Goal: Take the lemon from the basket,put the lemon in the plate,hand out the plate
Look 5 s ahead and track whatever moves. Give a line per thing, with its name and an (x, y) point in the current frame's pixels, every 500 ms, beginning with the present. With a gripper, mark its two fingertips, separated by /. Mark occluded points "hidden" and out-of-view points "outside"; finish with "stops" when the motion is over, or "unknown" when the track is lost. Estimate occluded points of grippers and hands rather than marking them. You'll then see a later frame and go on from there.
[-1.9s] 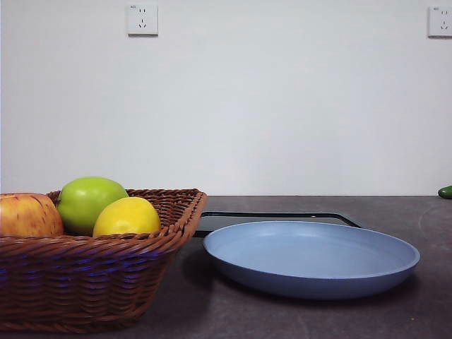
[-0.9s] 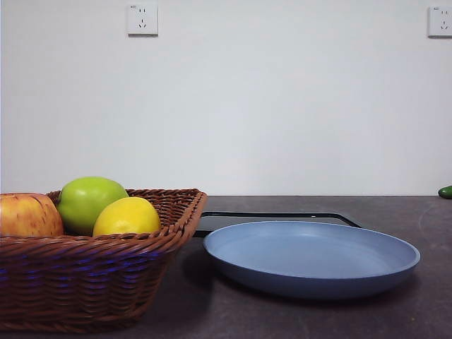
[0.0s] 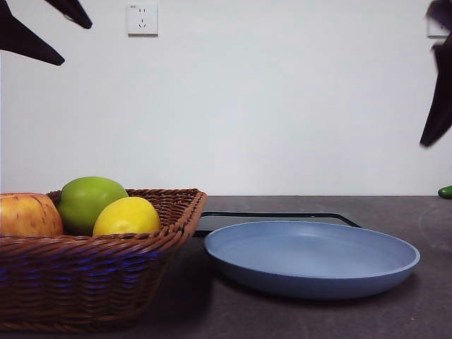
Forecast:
yellow lemon: (127, 225) (127, 225) (127, 225) (127, 225) (127, 225) (125, 224) (211, 123) (273, 110) (282, 160) (267, 175) (256, 198)
blue plate: (311, 258) (312, 259) (313, 263) (328, 176) (334, 141) (335, 138) (330, 168) (320, 183) (312, 185) (310, 186) (295, 203)
left gripper: (62, 61)/(90, 26) (61, 71)/(101, 27) (59, 74)/(100, 30) (78, 133)/(127, 97) (95, 211)/(153, 193) (100, 234)/(157, 225) (189, 143)/(245, 117) (249, 134)/(311, 105) (241, 136)/(306, 120) (183, 32)/(241, 44) outside
right gripper: (424, 145)/(451, 159) (379, 239)/(416, 252) (393, 249)/(401, 253) (410, 159)/(418, 163) (417, 123)/(425, 128) (419, 120)/(426, 125) (413, 150)/(421, 154) (406, 164)/(414, 169) (396, 162)/(404, 167) (386, 166)/(392, 169) (358, 189)/(364, 192)

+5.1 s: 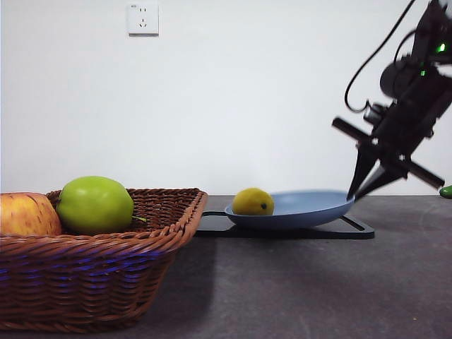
left gripper: outside (190, 0)/(237, 0) (158, 0)/(205, 17) (115, 36)/(120, 4) outside outside outside outside outside outside outside
right gripper: (348, 198)/(354, 201) (346, 193)/(368, 206) (374, 81)/(414, 53) (393, 56)/(404, 48) (395, 92)/(398, 94) (395, 92)/(398, 94) (395, 92)/(398, 94) (395, 92)/(398, 94) (395, 92)/(398, 94) outside outside

